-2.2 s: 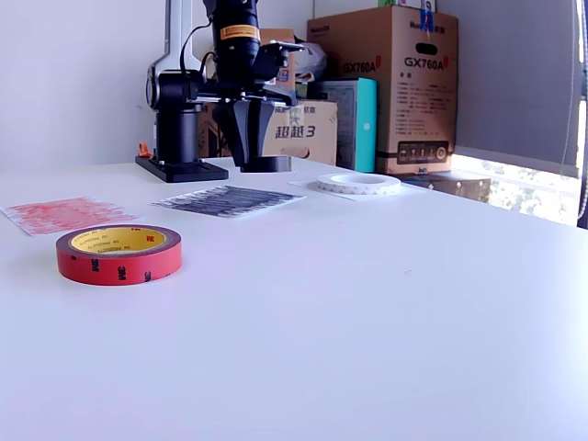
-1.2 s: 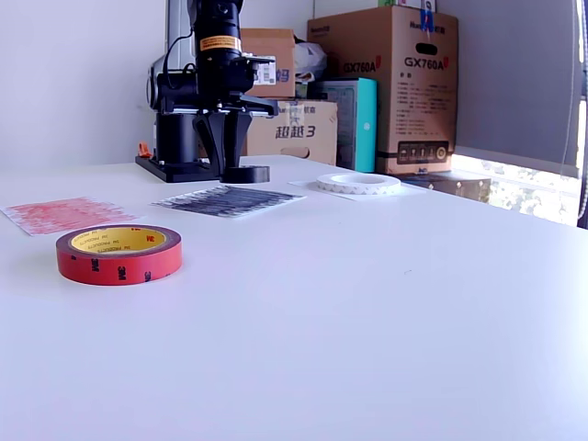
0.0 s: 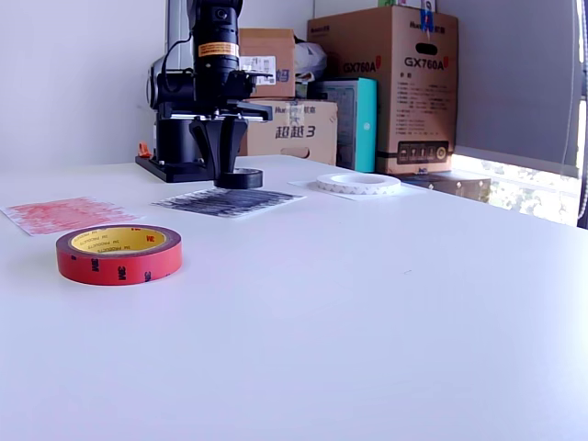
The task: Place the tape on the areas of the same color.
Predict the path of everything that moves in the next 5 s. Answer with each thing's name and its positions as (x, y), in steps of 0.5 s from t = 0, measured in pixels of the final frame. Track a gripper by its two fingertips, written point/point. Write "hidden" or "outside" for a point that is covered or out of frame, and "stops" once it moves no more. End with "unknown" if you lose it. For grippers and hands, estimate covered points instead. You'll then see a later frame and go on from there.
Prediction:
black tape roll: (238, 178) (238, 178) (236, 185) (234, 194) stops
black robot gripper: (213, 179)/(224, 179) (213, 179)/(224, 179) (211, 179)/(227, 179) (209, 179)/(230, 179) (206, 146)/(229, 146) (179, 123)/(207, 123) (114, 140)/(144, 140) (60, 158)/(90, 158) (32, 194)/(63, 195) (55, 222)/(88, 223) (51, 224)/(83, 225)

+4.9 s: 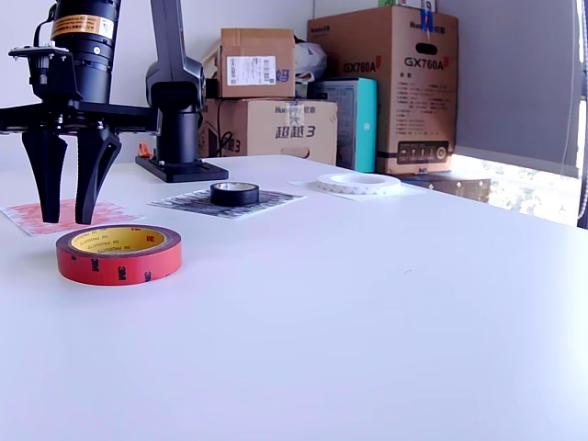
red tape roll: (119, 255) (119, 255) (119, 255) (119, 255) (117, 254) (112, 253) (110, 252) (143, 219) (189, 141) (152, 100) (58, 103)
black robot gripper: (51, 222)/(83, 223) (51, 231)/(83, 232) (53, 234)/(92, 236) (55, 237)/(94, 239) (45, 238)/(84, 241) (38, 243)/(74, 245) (47, 246)/(73, 248) (78, 214)/(99, 216) (123, 141)/(145, 142) (96, 101)/(114, 101) (16, 101)/(24, 102)

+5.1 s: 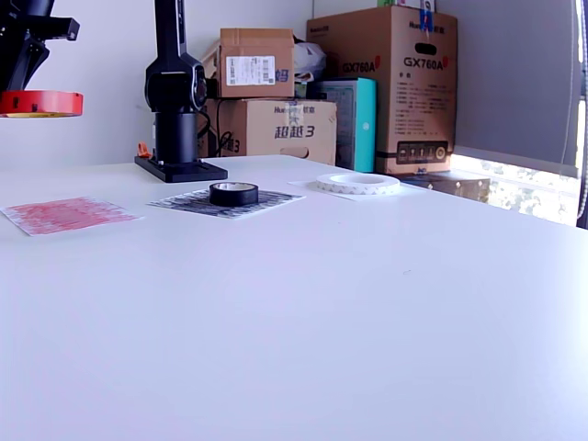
red tape roll: (39, 104) (32, 143) (57, 157) (64, 170) (66, 176) (67, 182) (67, 182) (67, 182) (50, 189) (52, 192) (58, 193)
black robot gripper: (0, 101)/(6, 102) (7, 142)/(12, 143) (21, 155)/(33, 157) (26, 168)/(38, 170) (28, 172)/(40, 174) (29, 177)/(41, 179) (29, 177)/(41, 179) (29, 177)/(41, 179) (13, 184)/(24, 186) (14, 187)/(26, 189) (19, 188)/(32, 190)

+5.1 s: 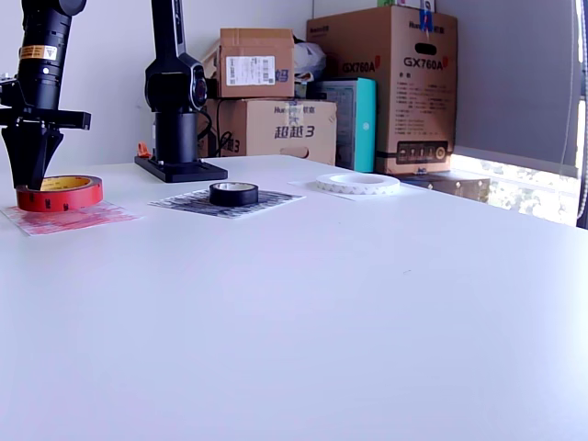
red tape roll: (59, 194) (59, 194) (59, 209) stops
black robot gripper: (20, 188)/(33, 190) (20, 188)/(33, 190) (17, 187)/(37, 189) (15, 187)/(38, 189) (3, 131)/(13, 133) (71, 58)/(94, 62) outside outside outside outside outside

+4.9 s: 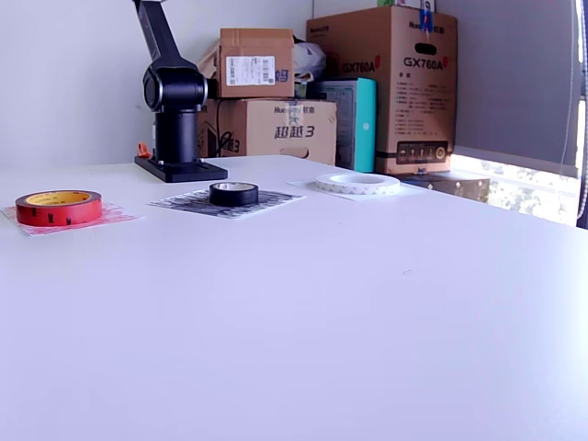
black robot gripper: outside outside outside outside (228, 11)/(232, 15) (226, 20)/(231, 24) (224, 33)/(229, 37) (225, 36)/(229, 40) (231, 35)/(236, 39) stops

